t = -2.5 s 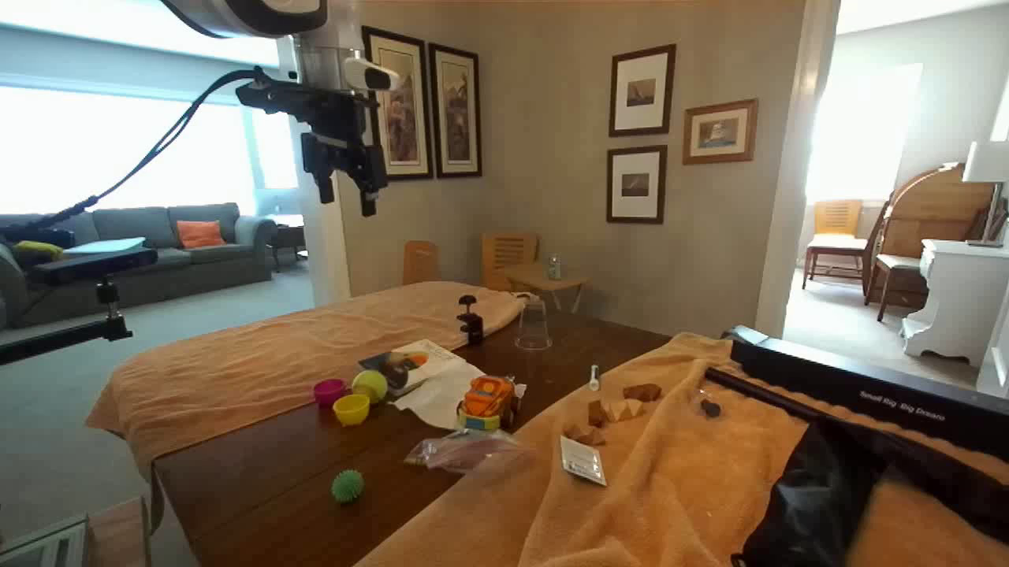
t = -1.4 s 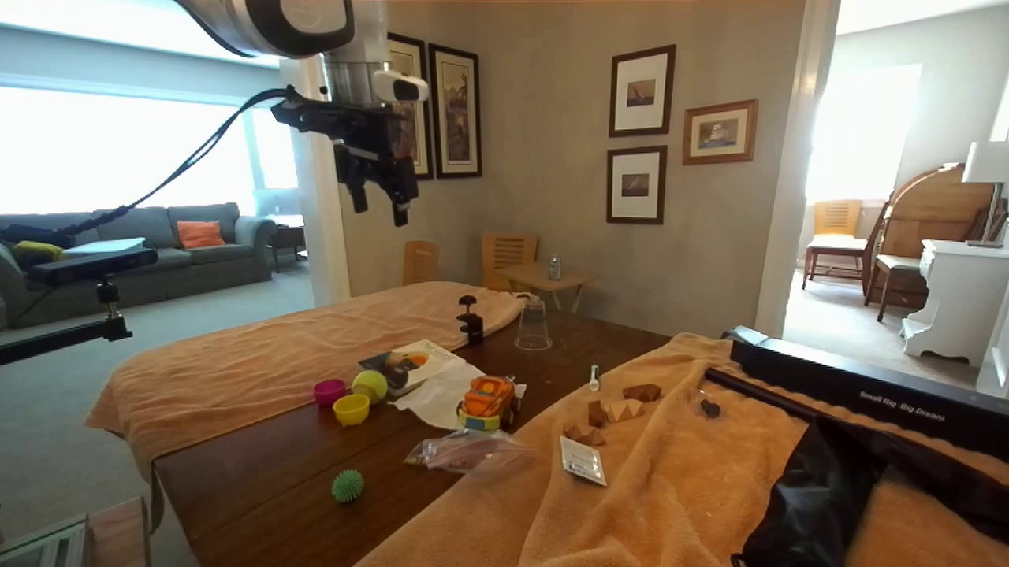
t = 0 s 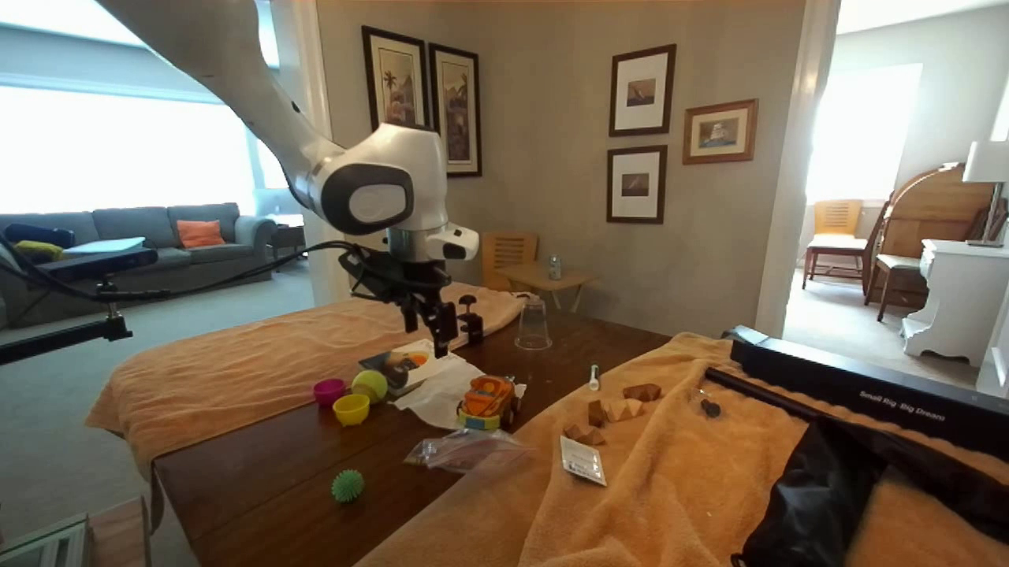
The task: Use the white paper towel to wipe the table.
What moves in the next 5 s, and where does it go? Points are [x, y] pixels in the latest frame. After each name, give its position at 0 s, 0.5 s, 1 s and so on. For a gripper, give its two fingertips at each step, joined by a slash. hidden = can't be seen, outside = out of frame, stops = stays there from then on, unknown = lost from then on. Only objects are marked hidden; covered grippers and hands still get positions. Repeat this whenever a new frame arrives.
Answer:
white paper towel: [451, 392] [451, 392] [451, 392] [451, 392] [451, 392] [454, 391] [446, 388] [434, 381] [425, 362] [424, 341] [450, 322]
orange toy truck: [489, 405] [489, 405] [489, 405] [489, 405] [489, 405] [489, 403] [482, 400] [463, 394] stops
gripper: [441, 355]/[413, 332] [458, 375]/[435, 349] [455, 399]/[439, 371] [435, 406]/[421, 380] [442, 410]/[425, 387] [450, 404]/[441, 394] [434, 393]/[434, 393] [417, 373]/[416, 373] [412, 340]/[411, 340] [417, 315]/[417, 314] [447, 292]/[446, 292]

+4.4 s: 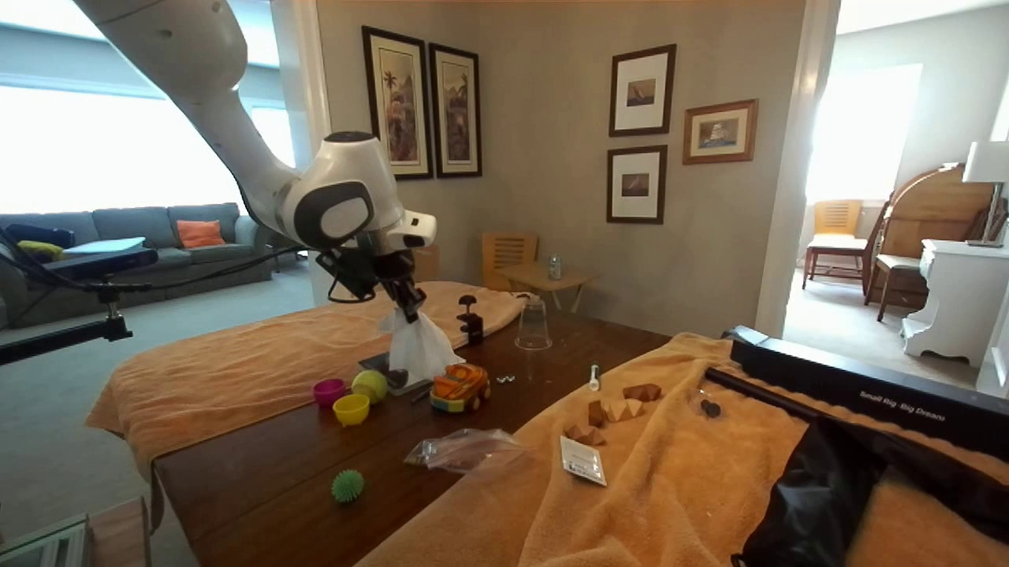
white paper towel: [419, 345] [442, 325] [483, 318] [534, 360] [523, 393] [525, 398] [530, 399] [535, 398] [544, 387] [547, 379] [543, 377]
gripper: [412, 319]/[412, 319] [442, 298]/[442, 297] [468, 283]/[467, 282] [515, 327]/[515, 327] [502, 368]/[502, 367] [507, 373]/[506, 373] [513, 386]/[513, 385] [522, 391]/[522, 391] [535, 383]/[535, 382] [537, 373]/[537, 372] [569, 387]/[569, 387]

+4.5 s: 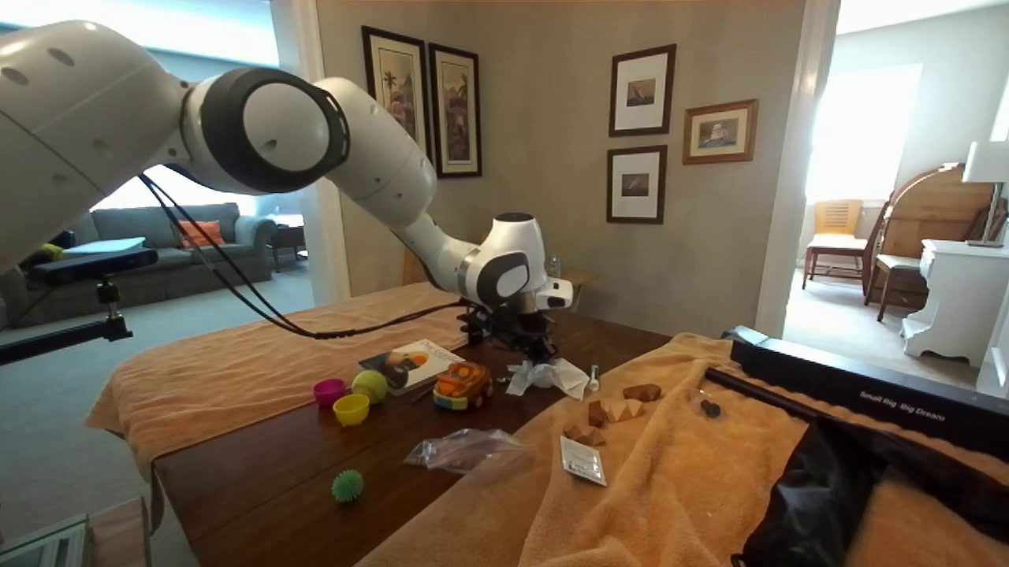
white paper towel: [547, 378] [543, 377] [539, 376] [538, 375] [547, 379] [560, 387] [546, 378] [554, 382] [568, 389] [552, 384] [536, 378]
gripper: [538, 373]/[538, 373] [571, 388]/[570, 387] [557, 382]/[556, 382] [526, 370]/[526, 370] [545, 377]/[545, 377] [558, 383]/[558, 382] [539, 374]/[539, 374] [549, 378]/[548, 377] [568, 390]/[568, 389] [541, 379]/[540, 379] [532, 376]/[531, 375]

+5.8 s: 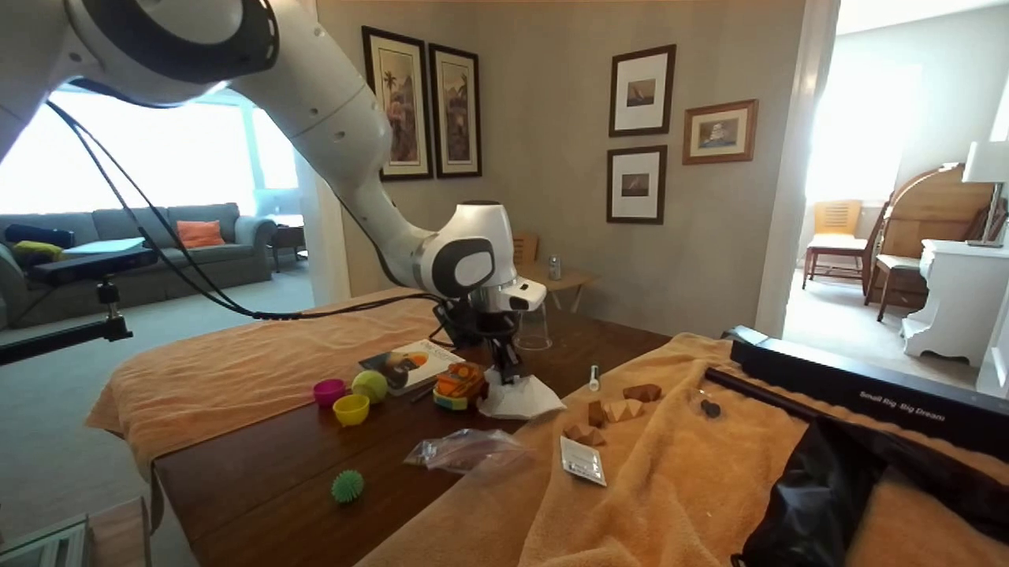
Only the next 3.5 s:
white paper towel: [517, 395] [504, 395] [451, 393] [397, 405] [398, 421] [411, 433] stops
gripper: [508, 387]/[508, 387] [488, 370]/[488, 369] [432, 362]/[432, 362] [376, 372]/[376, 372] [385, 392]/[385, 391] [400, 431]/[400, 430] [405, 434]/[398, 426] [409, 404]/[389, 385]

